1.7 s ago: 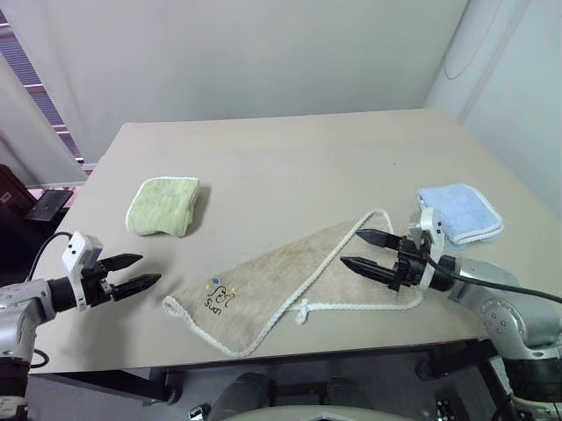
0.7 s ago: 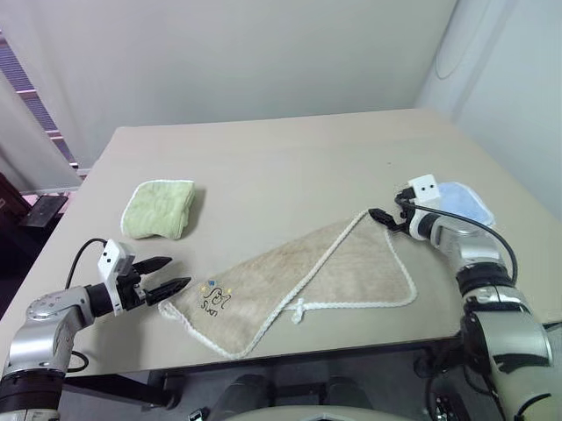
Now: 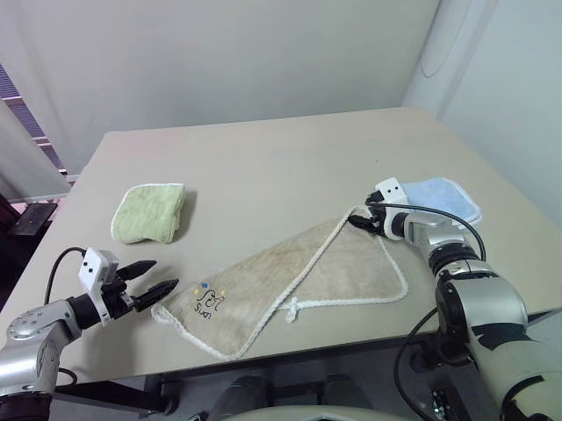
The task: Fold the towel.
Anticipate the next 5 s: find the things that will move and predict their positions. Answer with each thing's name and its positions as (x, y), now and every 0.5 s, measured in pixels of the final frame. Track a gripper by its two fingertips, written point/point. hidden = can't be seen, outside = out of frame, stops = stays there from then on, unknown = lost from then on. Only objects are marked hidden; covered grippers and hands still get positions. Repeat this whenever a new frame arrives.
beige towel: (284, 280) (294, 258) (304, 236) (306, 228) (306, 231) (306, 232) (306, 235) stops
left gripper: (157, 262)/(179, 281) (194, 243)/(212, 270) (231, 224)/(246, 259) (260, 245)/(270, 284) (275, 290)/(280, 329) (274, 302)/(276, 327) (273, 309)/(274, 316) (282, 301)/(283, 319) (286, 300)/(285, 322) (285, 308)/(282, 329) (283, 313)/(281, 326)
right gripper: (364, 204)/(348, 218) (370, 170)/(359, 180) (375, 136)/(370, 142) (370, 125)/(367, 128) (359, 128)/(357, 131) (361, 135)/(358, 138) (362, 142)/(360, 145) (363, 142)/(361, 146) (366, 145)/(363, 148) (368, 148)/(366, 151) (369, 149)/(366, 153)

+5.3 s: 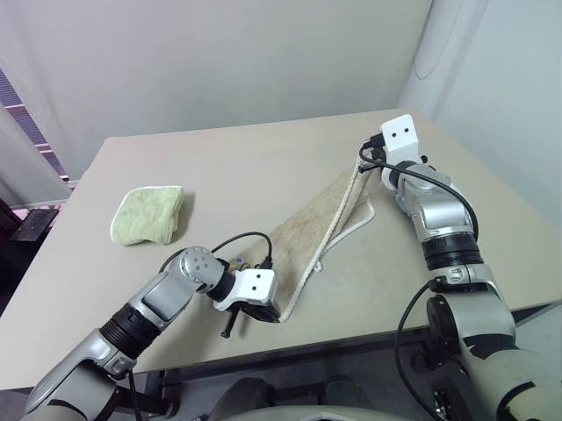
beige towel: (306, 239) (292, 210) (288, 144) (277, 178) (269, 235) (266, 277) (273, 267) (272, 255) stops
left gripper: (279, 317)/(279, 321) (202, 182)/(202, 185) (177, 105)/(177, 109) (156, 163)/(156, 166) (141, 248)/(141, 251) (131, 315)/(131, 318) (149, 265)/(149, 268) (166, 241)/(166, 244) (163, 236)/(171, 247) (159, 229)/(176, 251) (207, 258)/(216, 288)
right gripper: (370, 149)/(367, 153) (399, 147)/(397, 151) (393, 92)/(391, 96) (390, 146)/(388, 150) (384, 222)/(382, 225) (398, 276)/(395, 280) (385, 239)/(383, 242) (373, 225)/(371, 226) (378, 220)/(380, 228) (386, 215)/(397, 228) (390, 255)/(387, 271)

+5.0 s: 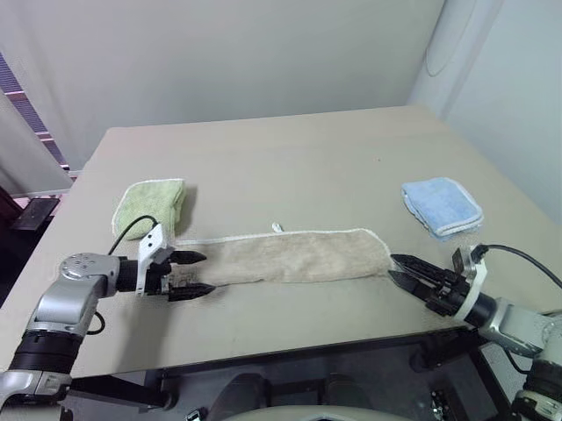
beige towel: (271, 259) (270, 259) (287, 261) (310, 263) (334, 266) (305, 266) (294, 268) stops
left gripper: (207, 258)/(216, 288) (220, 266)/(227, 297) (217, 268)/(224, 300) (214, 268)/(221, 299) (212, 268)/(219, 298) (210, 267)/(218, 297) (209, 265)/(217, 296) (213, 235)/(223, 258) (304, 219)/(304, 222) (339, 271)/(339, 274) (319, 265)/(322, 271)
right gripper: (390, 255)/(387, 271) (375, 259)/(378, 275) (395, 253)/(399, 268) (422, 251)/(425, 260) (449, 248)/(451, 253) (372, 244)/(376, 247) (315, 275)/(319, 279) (326, 256)/(318, 266) (355, 223)/(352, 226) (338, 258)/(335, 261) (334, 255)/(329, 260)

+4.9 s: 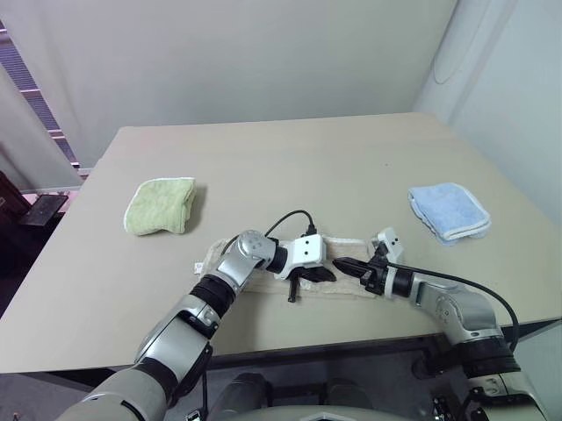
beige towel: (292, 268) (285, 267) (286, 267) (285, 267) (285, 266) (286, 264) (288, 266) (303, 262) (323, 258) (330, 262) (333, 264)
left gripper: (335, 277)/(335, 280) (256, 214)/(266, 235) (205, 254)/(200, 258) (208, 272)/(197, 280) (213, 274)/(199, 286) (216, 268)/(209, 275) (222, 277)/(218, 280) (264, 256)/(261, 259) (318, 254)/(316, 256) (348, 276)/(347, 279) (342, 267)/(337, 291)
right gripper: (335, 259)/(332, 262) (328, 239)/(317, 250) (321, 234)/(310, 245) (319, 238)/(308, 247) (321, 239)/(310, 247) (326, 241)/(314, 248) (330, 243)/(319, 251) (350, 239)/(340, 243) (379, 239)/(368, 241) (392, 248)/(382, 246) (394, 246)/(384, 245)

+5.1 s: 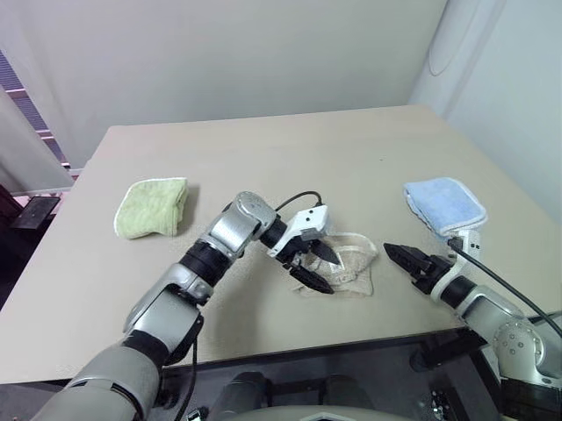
left gripper: (340, 264)/(334, 293) (322, 246)/(321, 275) (332, 246)/(335, 262) (355, 240)/(358, 253) (365, 231)/(367, 256) (362, 203)/(367, 238) (330, 190)/(337, 212) (314, 262)/(314, 265) (304, 248)/(307, 260) (277, 250)/(288, 260) (286, 274)/(289, 275)
right gripper: (394, 246)/(384, 244) (393, 243)/(379, 241) (393, 243)/(380, 241) (392, 243)/(382, 243) (392, 241)/(381, 241) (396, 224)/(382, 224) (380, 201)/(374, 204) (346, 244)/(340, 246) (341, 244)/(333, 247) (360, 242)/(353, 244) (380, 249)/(388, 261)

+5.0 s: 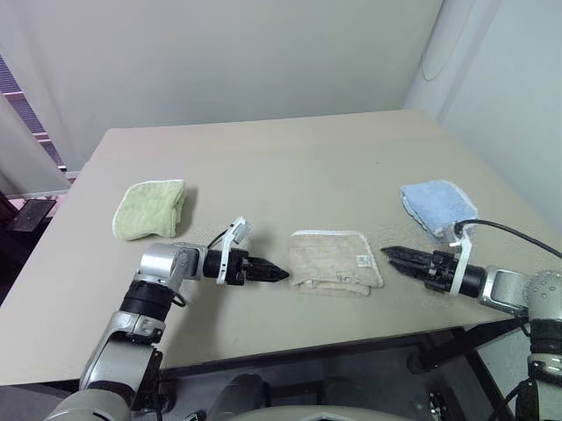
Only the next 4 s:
beige towel: (334, 262) (321, 261) (312, 262) (313, 252) (337, 228) (381, 208) (426, 187) (438, 186) (443, 191)
left gripper: (286, 274)/(289, 275) (284, 271)/(281, 273) (283, 264)/(279, 267) (281, 259)/(278, 261) (281, 254)/(278, 257) (282, 254)/(279, 257) stops
right gripper: (380, 249)/(388, 261) (353, 253)/(364, 265) (309, 263)/(318, 268) (309, 256)/(313, 259) (330, 232)/(334, 236) (372, 210)/(376, 214) (414, 189)/(417, 193) (428, 184)/(429, 189) (432, 185)/(432, 191)

